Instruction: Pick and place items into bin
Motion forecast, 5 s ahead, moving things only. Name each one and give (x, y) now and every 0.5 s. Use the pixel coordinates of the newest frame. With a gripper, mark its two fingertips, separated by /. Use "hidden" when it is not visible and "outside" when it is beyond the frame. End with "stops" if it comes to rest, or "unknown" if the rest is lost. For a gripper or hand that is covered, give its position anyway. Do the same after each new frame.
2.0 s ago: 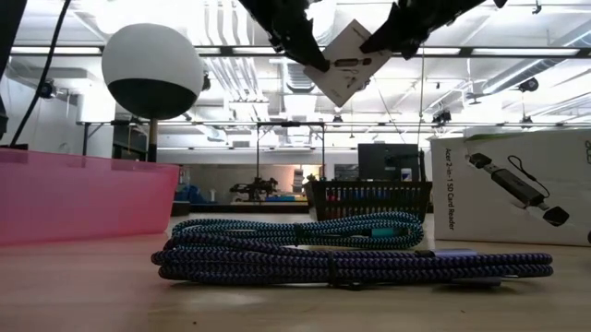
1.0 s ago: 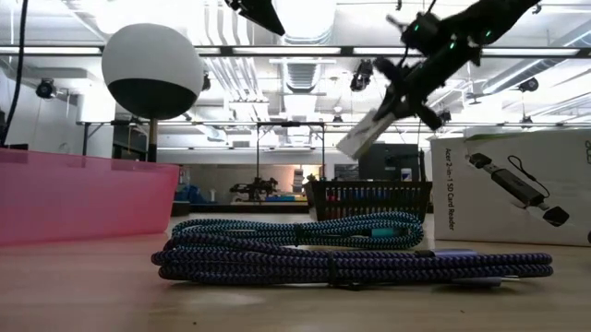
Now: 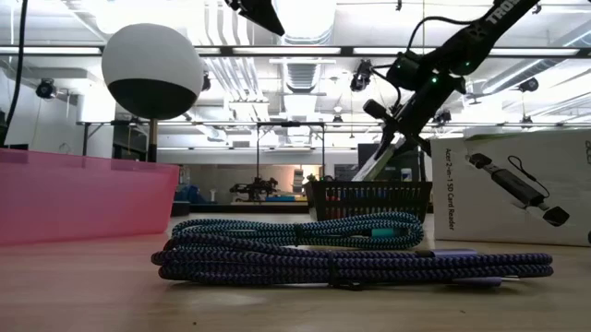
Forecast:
small white product box: (374, 166) (374, 169) (372, 177) (371, 183) hidden hidden hidden hidden hidden hidden hidden
robot's left gripper: (277, 19)/(283, 19) (277, 19)/(283, 19) (277, 18)/(283, 19) (277, 18)/(283, 19) (277, 19)/(283, 19) (277, 18)/(284, 19) outside outside outside outside outside
robot's right gripper: (376, 160)/(378, 161) (373, 159)/(375, 160) (369, 156)/(379, 164) (365, 141)/(374, 148) (356, 94)/(362, 103) (370, 33)/(373, 43) (387, 24)/(388, 35) outside/(410, 0) outside outside/(472, 9) (524, 51)/(504, 91)

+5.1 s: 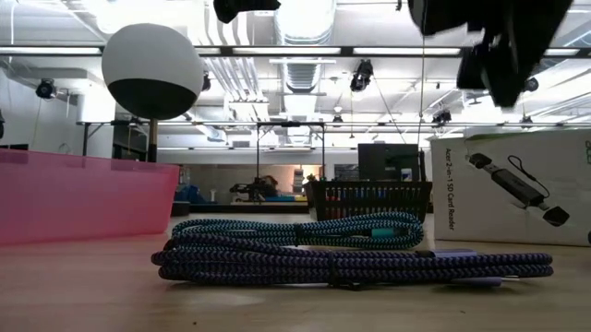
white Acer card reader box: (519, 188) (521, 188) (523, 187) (525, 186) (492, 147) (403, 109) (380, 124) (386, 159) (376, 162) (373, 169) (371, 173)
robot's right gripper: (524, 81)/(505, 113) (515, 148)/(499, 161) (514, 157)/(502, 166) (525, 158)/(524, 159) (495, 122)/(494, 122) (407, 86)/(407, 86) (386, 113)/(386, 113) (390, 147)/(390, 147) (380, 151)/(380, 151) (375, 161)/(375, 161) (375, 162)/(374, 160)

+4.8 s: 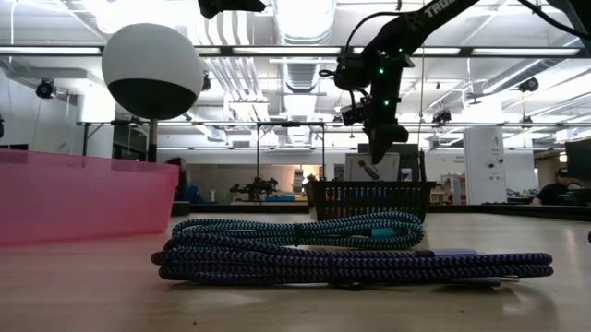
robot's right gripper: (375, 161)/(375, 161) (376, 162)/(373, 159) (377, 150)/(377, 146) (387, 102)/(390, 106) (400, 23)/(400, 34) outside outside/(519, 1) outside outside outside outside

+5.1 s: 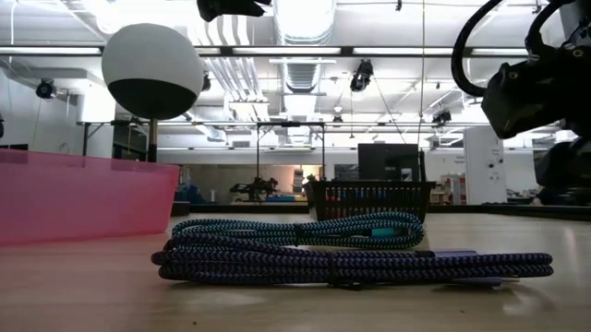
dark coiled cable: hidden hidden (436, 44) (388, 8) (344, 12) (334, 23) (334, 24) (333, 25) (332, 20) (330, 15) (328, 15)
robot's left gripper: outside outside outside outside outside outside outside (315, 4)/outside (309, 16)/(314, 2) (306, 23)/(311, 9) (312, 12)/outside
robot's right gripper: outside outside (435, 66)/(435, 66) (383, 10)/(383, 11) (350, 21)/(350, 21) (346, 33)/(346, 33) (346, 30)/(346, 30) (346, 29)/(346, 30) (344, 21)/(344, 22) stops

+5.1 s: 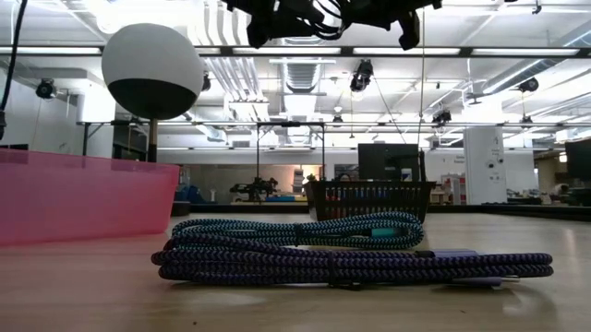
dark coiled cable: (328, 15) (325, 16) (315, 23) (290, 41) (256, 59) (217, 79) (164, 107) (111, 134) (79, 162) (81, 189) (81, 210)
robot's left gripper: (314, 16)/(320, 2) (317, 10)/(318, 9) (309, 14)/(310, 13) (283, 19)/(284, 18) (265, 23)/(265, 22) (204, 71)/(205, 70) (159, 72)/(161, 71) (87, 112)/(88, 112) (68, 151)/(70, 151) (57, 149)/(63, 148) (61, 116)/(71, 106)
robot's right gripper: (342, 15)/(342, 16) (342, 16)/(342, 16) (340, 18)/(343, 23) (345, 49)/(359, 65) (356, 74)/(370, 86) (362, 91)/(376, 98) (363, 92)/(376, 99) stops

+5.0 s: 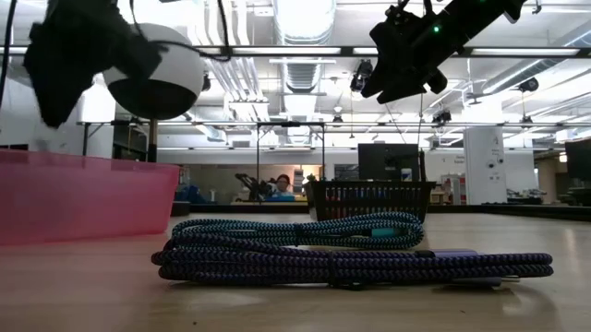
teal braided cable: (297, 232) (297, 232) (297, 232) (297, 232) (297, 232) (297, 232) (297, 232) (297, 232) (263, 233) (254, 149) (247, 82)
robot's left gripper: (61, 116)/(71, 106) (169, 50)/(182, 23) outside (303, 65)/(313, 25) (261, 101)/(265, 71) (253, 139)/(252, 112) (247, 202)/(244, 187) (244, 226)/(241, 216) (196, 223)/(195, 222) (242, 89)/(242, 88) (201, 67)/(201, 66)
robot's right gripper: (364, 96)/(377, 101) (366, 100)/(377, 102) (371, 106)/(381, 106) (378, 112)/(386, 110) (379, 98)/(381, 102) (383, 40)/(377, 57) (383, 43)/(378, 59) (383, 43)/(378, 60) (380, 49)/(378, 64) (378, 56)/(378, 67) (376, 57)/(379, 68)

